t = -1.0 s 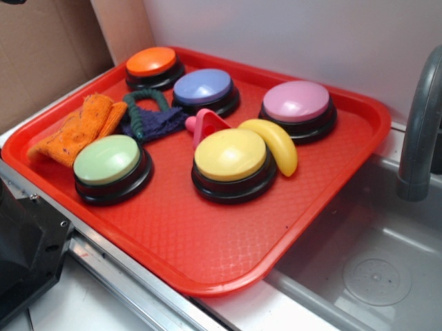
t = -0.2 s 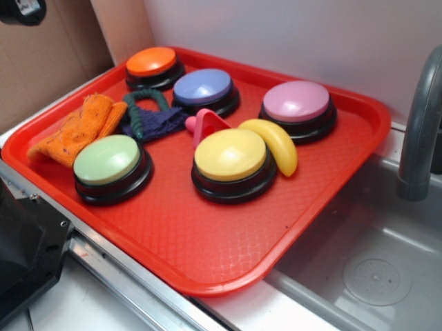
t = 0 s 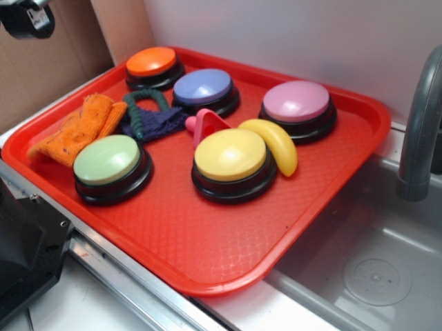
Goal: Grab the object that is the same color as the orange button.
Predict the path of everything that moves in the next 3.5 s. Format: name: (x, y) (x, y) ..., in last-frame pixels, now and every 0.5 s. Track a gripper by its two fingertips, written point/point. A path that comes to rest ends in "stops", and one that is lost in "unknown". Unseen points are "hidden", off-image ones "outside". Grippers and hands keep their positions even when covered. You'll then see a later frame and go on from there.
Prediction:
orange cloth: (80, 131) (80, 131) (80, 131) (77, 136) (76, 137) (77, 135) (77, 126) (77, 74)
robot's right gripper: outside/(41, 39) (14, 97)/(65, 93) (33, 135)/(82, 127) (43, 155)/(89, 142) (51, 155)/(87, 146) (60, 149)/(83, 144) (62, 127)/(77, 127) (65, 69)/(78, 70)

